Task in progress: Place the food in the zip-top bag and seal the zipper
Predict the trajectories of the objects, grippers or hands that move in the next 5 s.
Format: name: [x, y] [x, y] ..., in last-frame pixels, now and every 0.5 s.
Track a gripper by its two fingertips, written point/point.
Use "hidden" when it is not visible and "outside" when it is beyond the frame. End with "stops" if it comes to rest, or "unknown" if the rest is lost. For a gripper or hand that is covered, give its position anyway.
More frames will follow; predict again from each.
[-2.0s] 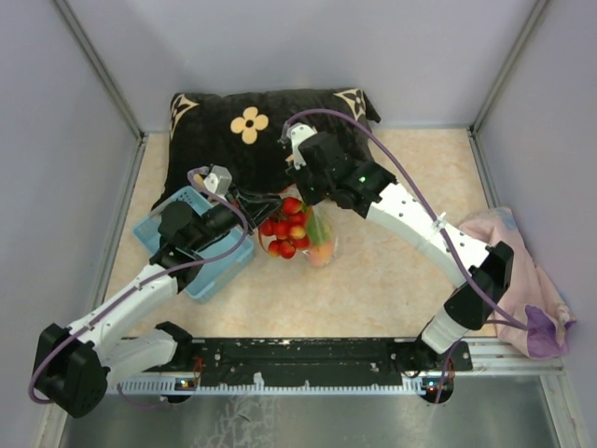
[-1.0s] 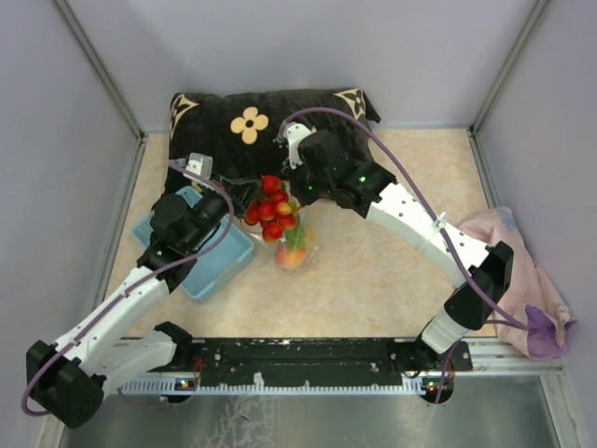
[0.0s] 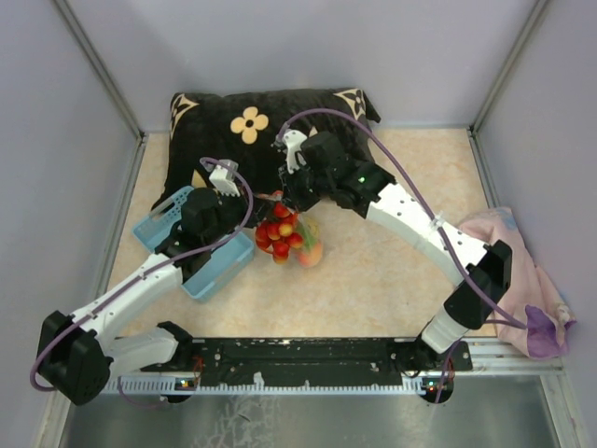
clear zip-top bag with orange zipper: [289, 231] [289, 234] [290, 235] [291, 237] [293, 238] [294, 237] [295, 236] [298, 235] [301, 233] [299, 230] [293, 226]
orange-red peach: [310, 253] [307, 262] [307, 263] [307, 263] [308, 264] [309, 263] [310, 261] [313, 258] [315, 254] [309, 254] [294, 254]
yellow pear: [308, 233] [311, 240] [312, 239] [313, 238] [314, 236] [315, 235] [316, 233] [319, 230] [322, 228] [321, 232] [316, 240]
robot's left gripper: [271, 201]/[272, 201] [275, 203]/[276, 203] [267, 207]/[271, 206] [262, 212]/[270, 209] [247, 216]/[261, 211] [243, 262]/[252, 255] [257, 262]/[264, 254] [265, 255]/[269, 250] [269, 245]/[273, 241] [275, 241]/[275, 241] [265, 220]/[265, 220]
robot's right gripper: [282, 203]/[282, 202] [278, 208]/[279, 208] [271, 213]/[271, 213] [277, 217]/[277, 217] [282, 211]/[282, 211] [284, 207]/[284, 207] [285, 205]/[285, 205] [285, 204]/[285, 204] [287, 204]/[287, 204] [285, 206]/[285, 206] [298, 203]/[298, 203]

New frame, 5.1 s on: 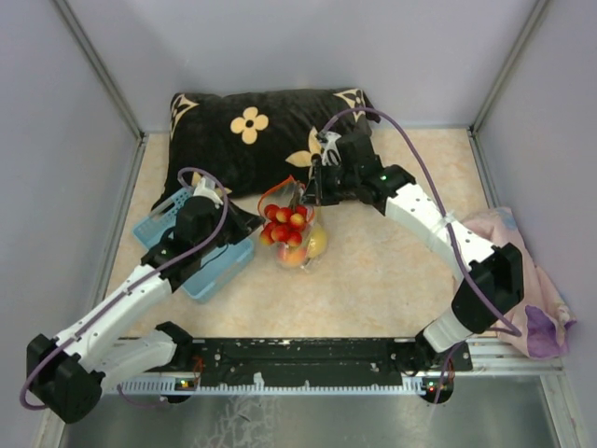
clear zip-top bag with orange zipper: [292, 225] [296, 230] [303, 235] [306, 236] [308, 235] [311, 234] [314, 233] [312, 229] [309, 226] stops
bunch of red lychees with leaves: [285, 225] [292, 231] [301, 238] [304, 239] [307, 238] [311, 234] [315, 229] [312, 226] [307, 223] stops
orange-red peach: [292, 254] [299, 260] [311, 264] [314, 265] [317, 265] [319, 264] [321, 263] [321, 261] [322, 259] stops
robot's left gripper: [264, 219]/[264, 219] [267, 211]/[267, 211] [269, 231]/[277, 228] [276, 242]/[285, 239] [283, 236]/[283, 236] [288, 232]/[288, 232] [289, 231]/[289, 231] [275, 221]/[275, 221] [282, 225]/[282, 225] stops
robot's right gripper: [300, 202]/[301, 202] [315, 200]/[315, 200] [320, 205]/[320, 205] [314, 205]/[315, 205] [316, 205]/[324, 203] [339, 213]/[352, 210] [343, 222]/[344, 222] [343, 199]/[344, 198] [336, 217]/[350, 210] [328, 261]/[339, 251] [328, 237]/[329, 236]

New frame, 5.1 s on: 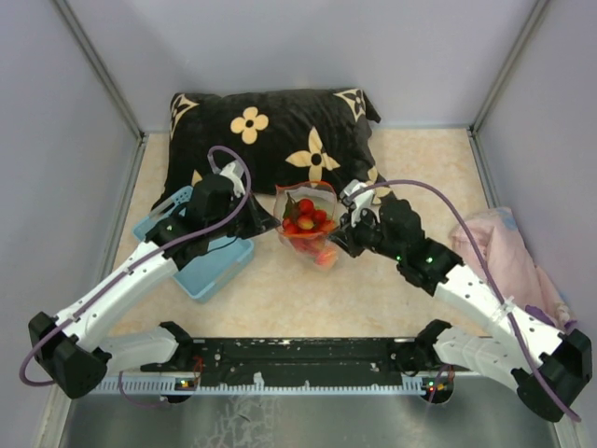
clear zip-top bag with orange zipper: [308, 224] [310, 239] [311, 245] [309, 243] [305, 240] [307, 241] [304, 240] [296, 231] [291, 233] stops
bunch of red lychees with leaves: [305, 220] [304, 237] [304, 245] [305, 243] [304, 239] [304, 240] [301, 238] [292, 228] [287, 231] stops
orange-red peach: [326, 257] [322, 277] [321, 285] [324, 280] [329, 271] [328, 275] [328, 273] [323, 254] stops
yellow pear: [322, 235] [323, 252] [323, 259] [322, 256] [319, 251] [318, 254] [315, 253] [306, 240] stops
purple grape bunch: [309, 251] [305, 266] [303, 272] [302, 271] [301, 268] [300, 269] [298, 267] [289, 257] [290, 260] stops
robot's left gripper: [279, 222]/[279, 222] [274, 213]/[274, 213] [275, 215]/[275, 215] [272, 212]/[272, 212] [256, 167]/[272, 165] [274, 187]/[290, 197] [285, 203]/[290, 208] [264, 201]/[264, 201] [263, 211]/[263, 211] [265, 210]/[265, 210] [262, 190]/[273, 199]
robot's right gripper: [329, 233]/[329, 232] [326, 226]/[331, 220] [329, 252]/[341, 238] [329, 238]/[330, 237] [323, 228]/[324, 227] [325, 233]/[326, 232] [323, 235]/[323, 233] [330, 224]/[331, 223] [326, 236]/[330, 221] [321, 235]/[323, 229] [323, 228]/[323, 228]

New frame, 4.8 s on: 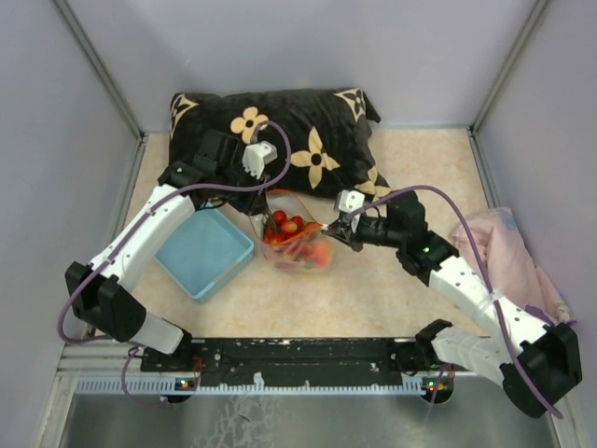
clear zip-top bag with orange zipper: [291, 233] [294, 239] [295, 241] [296, 242] [297, 244] [298, 246] [297, 247] [300, 246] [298, 248] stops
bunch of red lychees with leaves: [286, 232] [288, 238] [289, 240] [289, 240] [290, 242] [290, 243] [290, 246] [295, 247] [291, 251] stops
yellow pear: [302, 240] [306, 242] [307, 243] [307, 244] [308, 243] [310, 244] [309, 247] [313, 246] [310, 249] stops
purple grape bunch: [289, 261] [291, 263] [292, 264] [292, 265] [294, 265] [295, 266] [294, 268] [299, 269] [296, 273] stops
robot's left gripper: [262, 205]/[268, 210] [286, 185]/[297, 204] [320, 209]/[319, 232] [327, 224]/[326, 233] [324, 230]/[324, 230] [316, 231]/[316, 231] [317, 231]/[317, 231] [315, 226]/[315, 226] [290, 225]/[290, 225] [292, 226]/[292, 226] [299, 230]/[299, 230]
robot's right gripper: [322, 230]/[322, 229] [323, 229]/[323, 229] [322, 231]/[323, 230] [322, 231]/[322, 231] [325, 230]/[325, 230] [329, 234]/[331, 224] [324, 229]/[326, 220] [331, 220]/[331, 219] [350, 208]/[351, 207] [330, 220]/[335, 204] [308, 230]/[309, 211]

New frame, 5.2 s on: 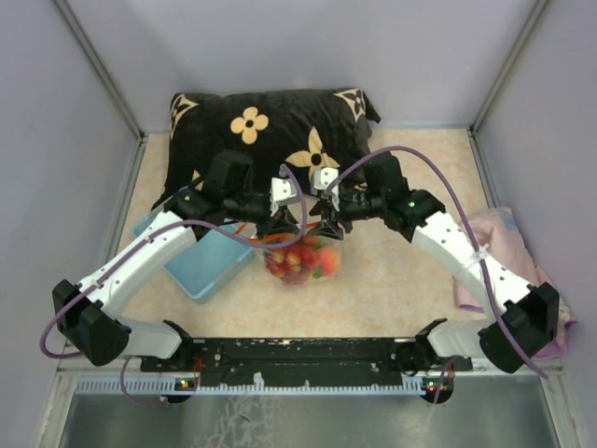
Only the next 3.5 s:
clear zip-top bag with orange zipper: [296, 252] [298, 249] [322, 237] [344, 224] [341, 226] [332, 217] [321, 202] [321, 203]
bunch of red lychees with leaves: [290, 255] [294, 252] [317, 242] [336, 232] [333, 234] [324, 222] [316, 202] [316, 203]
orange-red peach: [326, 261] [329, 253] [350, 235] [372, 225] [368, 228] [358, 216] [347, 198] [348, 200]
yellow pear: [311, 251] [314, 245] [335, 235] [356, 233] [354, 236] [349, 233] stops
purple grape bunch: [296, 275] [301, 272] [322, 261] [342, 252] [338, 254] [333, 243] [327, 226] [327, 228]
robot's left gripper: [300, 229]/[300, 229] [300, 227]/[300, 227] [295, 225]/[295, 225] [290, 225]/[290, 225] [289, 227]/[289, 228] [253, 201]/[275, 218] [168, 213]/[201, 213] [157, 225]/[189, 222]
robot's right gripper: [308, 232]/[308, 215] [316, 221]/[316, 221] [351, 199]/[352, 199] [379, 190]/[380, 190] [379, 199]/[385, 196] [378, 195]/[406, 186] [431, 201]/[465, 205] [440, 222]/[474, 229]

